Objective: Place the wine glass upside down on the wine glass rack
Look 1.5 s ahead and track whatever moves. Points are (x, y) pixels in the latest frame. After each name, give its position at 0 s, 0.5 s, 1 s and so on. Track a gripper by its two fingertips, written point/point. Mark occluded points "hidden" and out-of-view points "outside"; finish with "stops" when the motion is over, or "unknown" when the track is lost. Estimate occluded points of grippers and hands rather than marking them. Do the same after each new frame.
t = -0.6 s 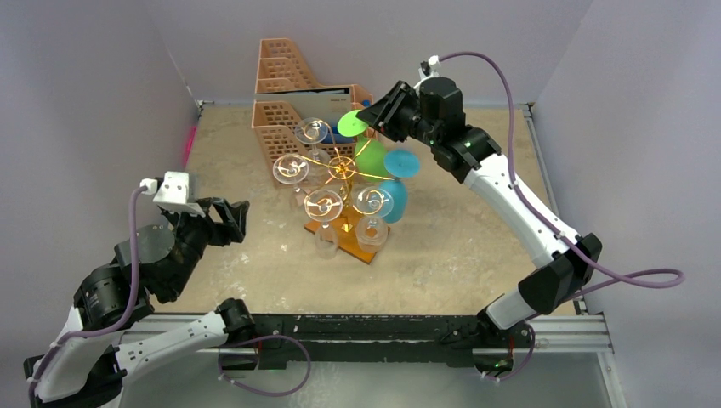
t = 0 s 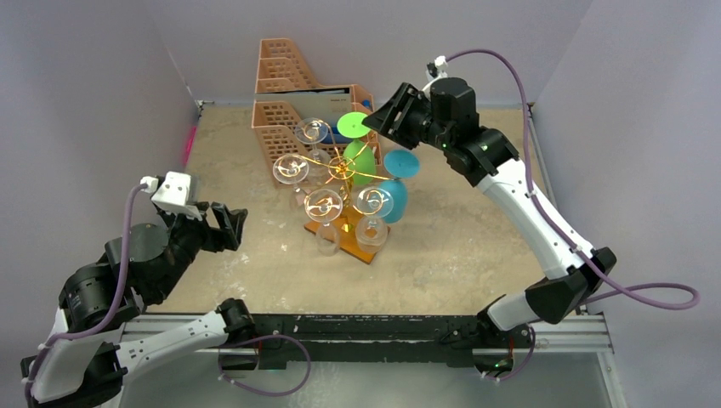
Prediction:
robot's left gripper: (212, 202)/(246, 209) (190, 204)/(228, 208) (152, 202)/(192, 208) (132, 202)/(171, 213)
robot's right gripper: (366, 120)/(380, 128) (408, 134)/(431, 136) (486, 150)/(533, 148) (521, 163)/(574, 163)

